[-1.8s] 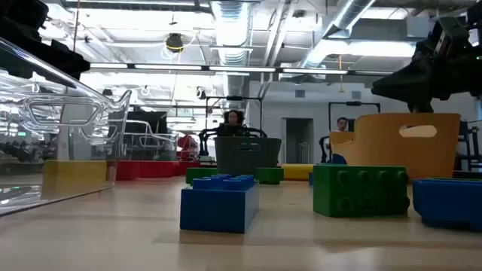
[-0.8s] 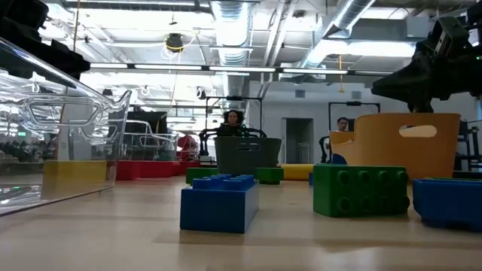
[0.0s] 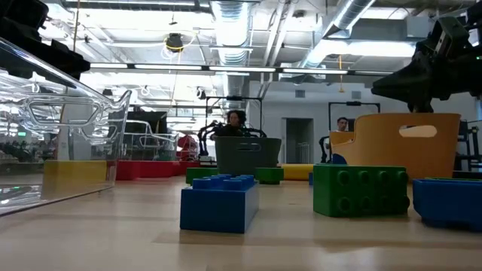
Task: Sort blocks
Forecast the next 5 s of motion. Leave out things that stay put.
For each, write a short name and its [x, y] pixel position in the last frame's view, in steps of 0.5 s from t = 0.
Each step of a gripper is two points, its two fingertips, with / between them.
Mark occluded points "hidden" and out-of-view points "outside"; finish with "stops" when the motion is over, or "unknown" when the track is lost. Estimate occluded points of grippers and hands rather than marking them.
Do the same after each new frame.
blue block: [341, 167] [341, 167] [341, 167] [341, 167] [341, 167] [341, 167] [341, 167] [343, 168] [351, 170] [358, 169] [360, 168]
robot's left gripper: [87, 75]/[73, 71] [87, 75]/[73, 71] [89, 71]/[76, 67] [89, 71]/[77, 67] [93, 59]/[83, 52] [106, 59]/[100, 51] [119, 64]/[114, 57] [120, 58]/[114, 51] [117, 56]/[111, 48] stops
robot's right gripper: [373, 86]/[372, 92] [373, 87]/[372, 92] [373, 87]/[372, 92] [372, 87]/[372, 93] [381, 62]/[378, 68] [373, 80]/[367, 83] [340, 121]/[329, 117] [334, 144]/[327, 138] [341, 165]/[335, 157] [356, 167]/[343, 157] [379, 171]/[352, 162]

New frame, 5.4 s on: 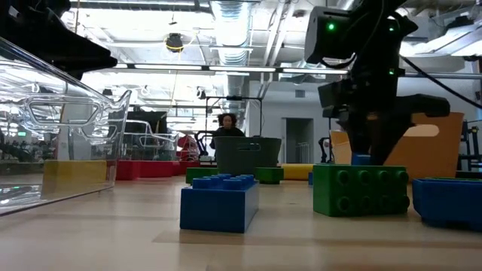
blue block: [361, 168] [315, 126] [269, 84] [245, 101] [246, 127] hidden hidden hidden hidden hidden hidden
robot's left gripper: [116, 61]/[110, 54] [116, 60]/[110, 54] [118, 45]/[111, 35] [119, 41]/[112, 33] [119, 43]/[112, 37] [119, 43]/[112, 38] [119, 44]/[111, 39] [117, 54]/[110, 49] [118, 52]/[110, 48] [125, 55]/[120, 54] [127, 55]/[122, 54]
robot's right gripper: [375, 170]/[360, 167] [358, 151]/[355, 151] [269, 81]/[269, 80] [243, 104]/[243, 104] [248, 127]/[250, 127] [250, 128]/[255, 126] [252, 104]/[258, 104] [255, 46]/[262, 51] [272, 15]/[283, 29] [289, 3]/[300, 25] [280, 8]/[290, 35]

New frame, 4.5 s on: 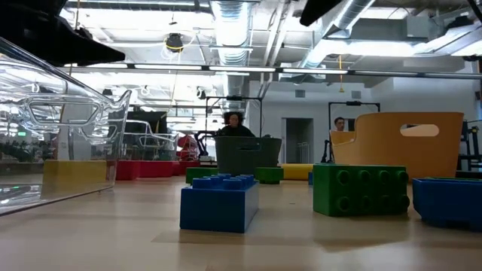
large green block: [361, 190] [361, 190] [361, 190] [361, 190] [361, 190] [361, 190] [361, 190] [361, 190] [347, 187] [326, 167] [298, 122]
robot's left gripper: [125, 55]/[120, 54] [127, 55]/[122, 54] [128, 50]/[123, 48] [126, 57]/[122, 55] [113, 60]/[103, 57] [112, 44]/[104, 36] [110, 53]/[102, 46] [110, 53]/[102, 46] [110, 53]/[101, 47] [121, 38]/[118, 35] [131, 23]/[132, 24]
robot's right gripper: [289, 3]/[300, 25] [280, 8]/[290, 35] [270, 81]/[276, 101] [256, 43]/[261, 78] [263, 28]/[224, 40] [277, 114]/[220, 99] [308, 122]/[254, 120] [355, 140]/[307, 143] [353, 189]/[314, 180] [330, 180]/[322, 178] [297, 100]/[294, 101]

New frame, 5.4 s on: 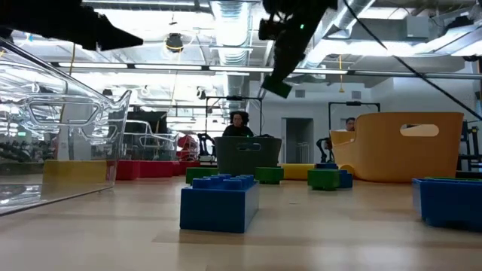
large green block: [276, 87] [254, 102] [254, 113] hidden hidden hidden hidden hidden hidden hidden hidden
small green block: [323, 179] [323, 179] [323, 179] [323, 179] [323, 179] [323, 179] [323, 179] [323, 179] [323, 179] [316, 178] [307, 177]
robot's left gripper: [140, 41]/[143, 42] [136, 49]/[141, 50] [134, 44]/[140, 44] [138, 52]/[144, 53] [143, 46]/[148, 46] [147, 49]/[150, 47] [149, 53]/[151, 49] [144, 48]/[147, 45] [144, 50]/[146, 48] stops
robot's right gripper: [267, 87]/[267, 87] [243, 96]/[244, 96] [246, 108]/[246, 108] [268, 117]/[268, 117] [353, 131]/[356, 131] [368, 154]/[374, 153] [345, 98]/[350, 98] [325, 108]/[318, 108] [332, 153]/[302, 149] [347, 188]/[311, 180] [310, 181]/[301, 178]

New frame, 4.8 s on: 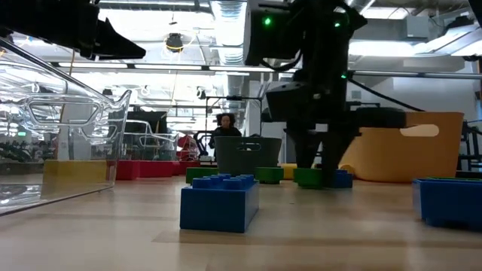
small green block: [310, 178] [304, 176] [300, 120] [338, 76] [372, 93] hidden hidden hidden hidden hidden hidden
robot's left gripper: [143, 53]/[145, 52] [144, 37]/[147, 36] [150, 33]/[152, 32] [164, 25]/[166, 22] [168, 26]/[168, 21] [174, 32]/[174, 27] [173, 35]/[174, 32] [173, 40]/[175, 37] [174, 39]/[175, 35] [173, 40]/[175, 37] [173, 42]/[174, 39]
robot's right gripper: [325, 183]/[313, 179] [316, 181]/[309, 177] [303, 121]/[300, 119] [337, 84]/[341, 83] [373, 100]/[378, 100] [369, 133]/[372, 132] [366, 150]/[371, 148] [321, 104]/[324, 103] [283, 123]/[274, 120] [279, 160]/[260, 154] [282, 184]/[265, 178]

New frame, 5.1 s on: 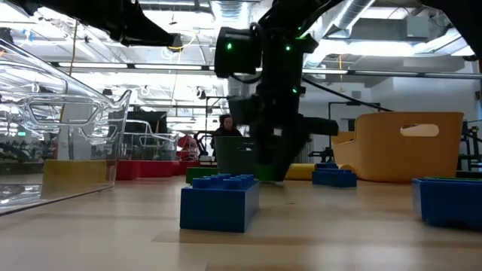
small green block: [269, 173] [312, 105] [341, 87] [345, 79] hidden hidden hidden hidden hidden hidden hidden
robot's left gripper: [172, 43]/[174, 40] [172, 44]/[173, 42] [179, 31]/[181, 30] [181, 55]/[184, 55] [200, 57]/[202, 54] [205, 43]/[205, 37] [204, 37]/[203, 31] [204, 35]/[203, 28] [203, 35]/[203, 29] [195, 29]/[195, 23] [160, 49]/[157, 44]
robot's right gripper: [278, 177]/[267, 173] [318, 109]/[315, 108] [338, 92]/[341, 91] [347, 94]/[351, 93] [374, 138]/[380, 138] [358, 144]/[368, 143] [344, 101]/[353, 100] [319, 69]/[323, 68] [327, 105]/[324, 101] [327, 95]/[320, 95] [261, 76]/[257, 78]

